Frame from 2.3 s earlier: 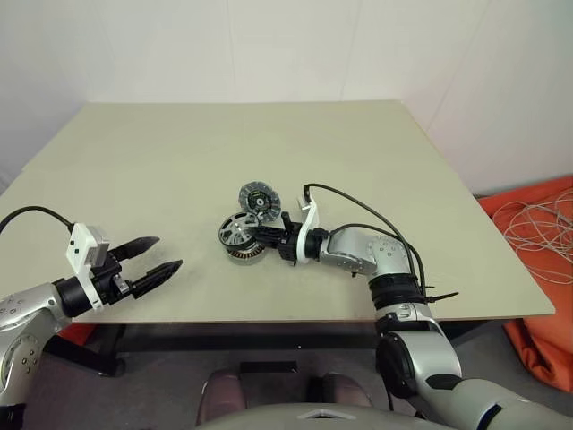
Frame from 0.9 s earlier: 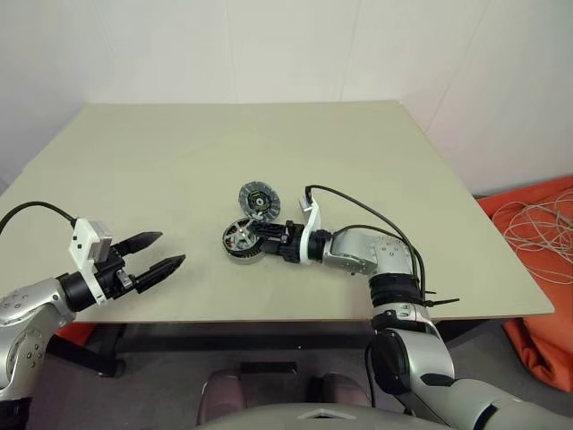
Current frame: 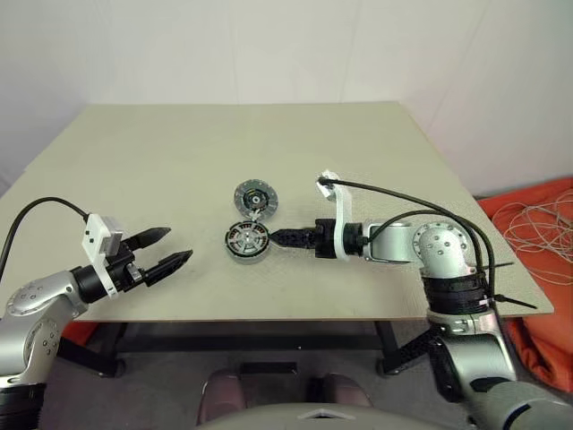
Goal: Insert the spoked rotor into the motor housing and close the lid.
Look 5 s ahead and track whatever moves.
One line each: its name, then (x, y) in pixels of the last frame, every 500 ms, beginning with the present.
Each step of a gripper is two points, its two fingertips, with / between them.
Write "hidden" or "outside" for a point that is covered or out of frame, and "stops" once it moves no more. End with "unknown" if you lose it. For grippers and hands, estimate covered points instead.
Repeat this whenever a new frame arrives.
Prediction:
left gripper: (171, 228)/(193, 251) (168, 237)/(191, 257) (165, 243)/(189, 263) (166, 242)/(191, 262) (167, 240)/(192, 260) (168, 238)/(193, 259) (169, 237)/(193, 257) (168, 238)/(192, 259) (167, 240)/(192, 260) stops
right gripper: (269, 235)/(269, 237) (245, 218)/(244, 223) (235, 221)/(235, 224) (236, 226)/(235, 230) (234, 225)/(233, 228) (235, 232)/(235, 236) (231, 224)/(231, 228) (228, 231)/(228, 235) (225, 238)/(225, 242) (245, 228)/(242, 240) (272, 215)/(264, 236)

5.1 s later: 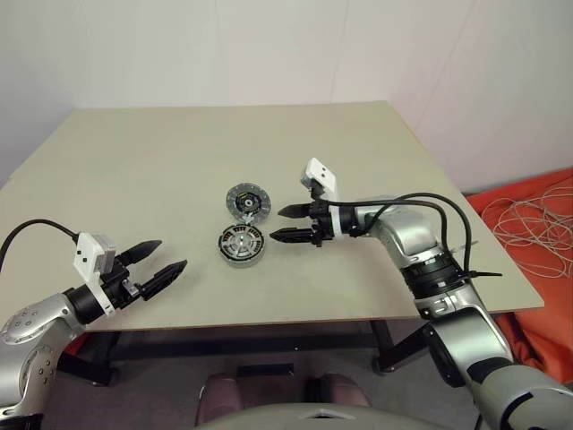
round gray motor housing: (241, 245) (241, 245) (240, 245) (234, 246) (234, 246) (241, 241) (249, 235) (251, 237) (243, 240) stops
round gray motor lid: (248, 203) (248, 203) (248, 202) (241, 203) (240, 203) (244, 215) (248, 226) (273, 219) (280, 219) (283, 222) (268, 216)
left gripper: (162, 241)/(187, 261) (161, 242)/(186, 261) (159, 243)/(184, 262) (157, 244)/(184, 262) (161, 238)/(188, 257) (165, 238)/(191, 256) (168, 237)/(194, 255) (172, 235)/(198, 252) (173, 234)/(199, 252) (173, 236)/(198, 254) (168, 235)/(193, 252)
right gripper: (278, 212)/(269, 236) (267, 217)/(277, 249) (250, 228)/(279, 264) (245, 236)/(274, 266) (242, 236)/(260, 257) (244, 232)/(259, 252) (246, 228)/(259, 247) (252, 229)/(262, 256) (229, 174)/(229, 212) (324, 150)/(311, 175) (284, 195)/(279, 204)

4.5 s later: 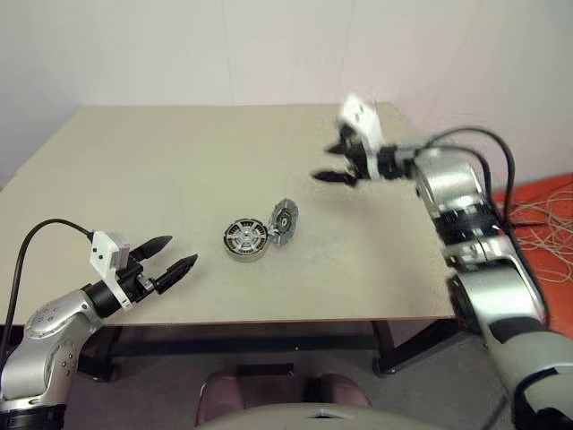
round gray motor lid: (283, 222) (268, 216) (250, 227) (242, 235) stops
left gripper: (173, 236)/(198, 254) (168, 235)/(193, 252) (165, 236)/(192, 253) (165, 235)/(192, 252) (166, 235)/(193, 253) (167, 237)/(194, 254) (168, 238)/(194, 256) (166, 239)/(192, 257) (170, 236)/(194, 251) (181, 224)/(199, 232) (210, 222)/(217, 226)
right gripper: (324, 150)/(311, 175) (284, 195)/(279, 204) (247, 221)/(247, 225) (236, 218)/(236, 223) (240, 214)/(236, 224) (242, 216)/(233, 234) (244, 219)/(231, 244) stops

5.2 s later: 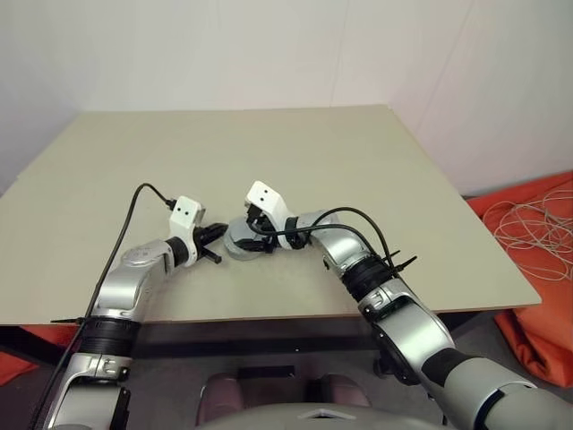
round gray motor housing: (246, 240) (248, 241) (251, 242) (250, 243) (249, 243) (247, 241) (247, 235) (247, 228) (239, 212) (233, 205) (231, 206)
round gray motor lid: (246, 236) (248, 236) (251, 237) (250, 238) (249, 238) (247, 236) (247, 230) (247, 222) (239, 207) (232, 200) (231, 202)
left gripper: (226, 224)/(228, 227) (233, 222)/(236, 225) (238, 221)/(241, 224) (238, 223)/(240, 225) (236, 224)/(239, 227) (233, 224)/(236, 227) (213, 219)/(214, 223) (188, 212)/(187, 218) (201, 197)/(206, 216) (212, 186)/(216, 215) (214, 185)/(215, 212)
right gripper: (246, 219)/(235, 243) (265, 209)/(249, 226) (271, 221)/(268, 228) (257, 226)/(271, 250) (255, 230)/(269, 250) (261, 234)/(267, 244) (263, 228)/(267, 238) (264, 220)/(268, 230) (259, 206)/(263, 218) (254, 200)/(258, 213) (254, 201)/(257, 214)

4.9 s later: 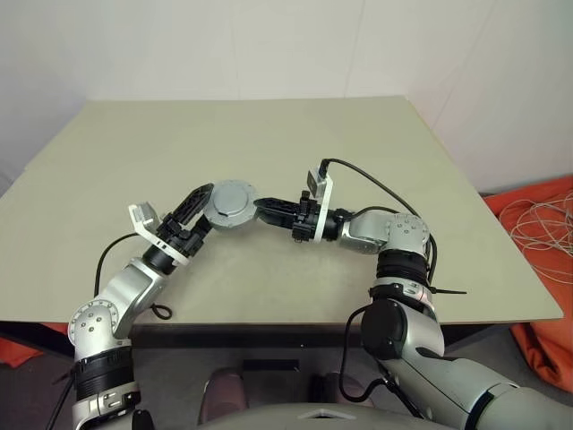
round gray motor housing: (231, 206) (233, 205) (233, 204) (244, 209) (201, 188) (133, 195) (119, 209) (123, 218) (123, 222) stops
round gray motor lid: (230, 202) (232, 202) (232, 200) (243, 206) (201, 183) (132, 189) (118, 203) (122, 214) (122, 219) stops
left gripper: (214, 184)/(215, 213) (215, 192)/(216, 208) (214, 193)/(215, 206) (225, 198)/(225, 212) (181, 178)/(184, 191) (113, 192)/(118, 203) (99, 207)/(105, 218) (99, 211)/(110, 225) (119, 219)/(130, 233) (158, 205)/(192, 211) (158, 208)/(188, 224)
right gripper: (253, 202)/(257, 214) (255, 201)/(258, 213) (254, 199)/(258, 211) (258, 190)/(267, 216) (284, 198)/(273, 211) (279, 205)/(265, 223) (274, 207)/(262, 230) (275, 210)/(262, 234) (281, 212)/(269, 236) (309, 214)/(294, 239) (317, 217)/(304, 241)

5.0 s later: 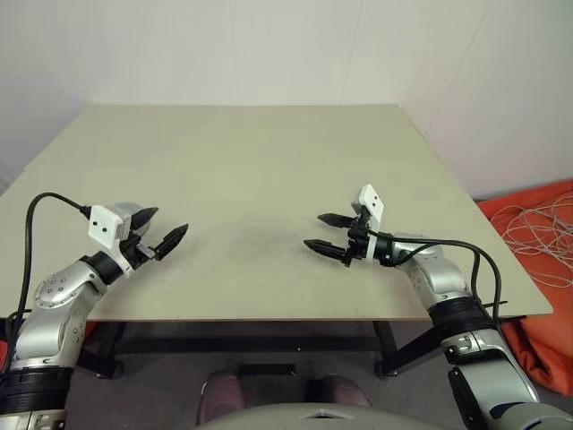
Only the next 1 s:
right gripper: (317, 217)/(304, 241) (315, 213)/(302, 238) (317, 206)/(302, 229)

